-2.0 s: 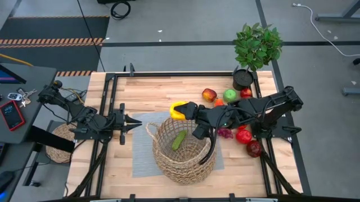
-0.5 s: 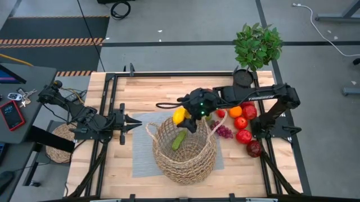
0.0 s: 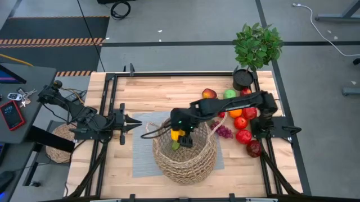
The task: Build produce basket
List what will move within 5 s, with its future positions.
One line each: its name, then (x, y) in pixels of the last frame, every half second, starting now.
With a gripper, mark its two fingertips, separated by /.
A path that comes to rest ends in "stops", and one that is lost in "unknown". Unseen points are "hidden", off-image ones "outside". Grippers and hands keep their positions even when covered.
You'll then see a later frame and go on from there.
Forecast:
yellow bell pepper: (177, 134) (180, 147) (182, 151) (181, 154) (177, 155) (174, 157) stops
robot's right gripper: (179, 143)/(179, 130) (183, 153)/(177, 141) (186, 156)/(178, 146) (191, 158)/(182, 146) (190, 153)/(182, 140) (187, 122)/(182, 108) (202, 99)/(204, 82) (224, 101)/(229, 86) (226, 107)/(233, 96) (223, 109)/(230, 99) (219, 108)/(227, 100)

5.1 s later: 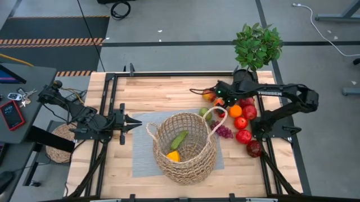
red-orange mango: (220, 108) (220, 108) (220, 108) (217, 89) (203, 82) (188, 97) (179, 112) (174, 124) (176, 126) (180, 123) (180, 129)
robot's right gripper: (218, 109)/(227, 102) (216, 113)/(225, 105) (218, 111)/(225, 106) (215, 92)/(221, 85) (200, 89)/(203, 78) (184, 103)/(187, 91) (177, 119)/(178, 106) (175, 136)/(172, 123) (180, 132)/(175, 122) (185, 125)/(176, 122) (184, 132)/(175, 127)

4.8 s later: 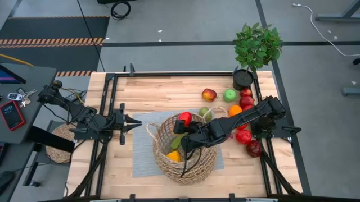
red-orange mango: (183, 121) (177, 137) (178, 139) (177, 135) (178, 137) (178, 140) (177, 145) (180, 146) (187, 147) (190, 146) (191, 146)
robot's right gripper: (187, 124)/(177, 122) (183, 141)/(175, 132) (183, 146)/(175, 136) (180, 141)/(175, 133) (180, 144)/(176, 135) (182, 148)/(178, 138) (178, 149)/(172, 139) (184, 153)/(177, 142) (188, 151)/(181, 138) (175, 132)/(171, 117) (183, 98)/(185, 82)

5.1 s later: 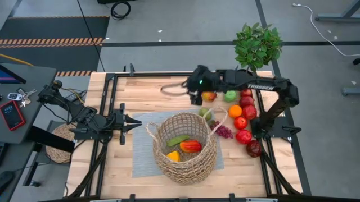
red-yellow apple: (209, 95) (209, 95) (210, 95) (210, 96) (206, 92) (190, 99) (175, 106) (166, 115) (168, 124) (170, 127) (171, 129)
robot's right gripper: (188, 93)/(191, 79) (201, 95)/(205, 84) (204, 100)/(208, 90) (208, 103)/(211, 94) (200, 93)/(205, 84) (180, 93)/(183, 82) (167, 113)/(166, 100) (161, 125)/(159, 109) (166, 131)/(160, 118) (172, 131)/(162, 124) (171, 136)/(163, 126)

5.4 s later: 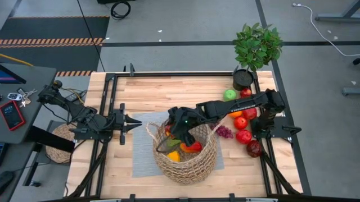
yellow bell pepper: (173, 157) (173, 157) (173, 157) (173, 157) (173, 157) (173, 157) (173, 157) (172, 159) (171, 161) (169, 163) (168, 164)
red-orange mango: (191, 146) (191, 146) (191, 146) (197, 149) (204, 161) (205, 163) (205, 163) (203, 165) (201, 167) (200, 168) (199, 169)
red-yellow apple: (172, 130) (175, 137) (179, 141) (191, 141) (199, 146) (200, 148) (200, 148) (199, 149) (197, 151) (196, 152) (195, 153)
woven basket: (184, 148) (184, 148) (184, 148) (184, 148) (184, 148) (184, 148) (184, 148) (183, 149) (180, 151) (179, 152) (178, 153)
green cucumber: (178, 140) (178, 140) (178, 140) (177, 141) (178, 140) (178, 140) (178, 140) (177, 141) (175, 143) (174, 144) (172, 145)
robot's right gripper: (173, 139)/(166, 126) (174, 143)/(167, 131) (182, 150)/(175, 139) (182, 148)/(176, 135) (177, 126)/(175, 111) (192, 103)/(193, 88) (213, 99)/(217, 86) (220, 103)/(225, 91) (213, 115)/(217, 103) (208, 109)/(213, 97) (205, 118)/(205, 105)

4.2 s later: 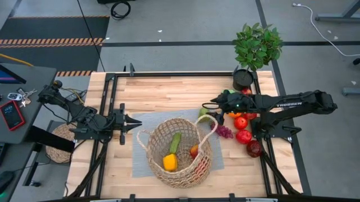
yellow bell pepper: (170, 162) (169, 164) (168, 165) (170, 163) (172, 161) (174, 158) (174, 155) stops
red-orange mango: (200, 168) (199, 169) (199, 169) (201, 162) (202, 155) (202, 147) (200, 143) stops
red-yellow apple: (196, 151) (195, 152) (194, 153) (192, 146) (191, 140) (189, 134) (187, 130) stops
woven basket: (179, 152) (178, 153) (177, 153) (178, 149) (178, 146) (177, 142) (176, 139) stops
green cucumber: (175, 143) (173, 144) (172, 146) (170, 145) (168, 144) (166, 142) stops
robot's right gripper: (206, 113)/(210, 101) (211, 113)/(214, 100) (199, 119)/(198, 105) (193, 105)/(197, 90) (183, 96)/(188, 82) (176, 90)/(180, 76) (184, 94)/(186, 81) (199, 106)/(202, 93) (200, 113)/(205, 102) (202, 117)/(207, 108) (200, 118)/(205, 109)

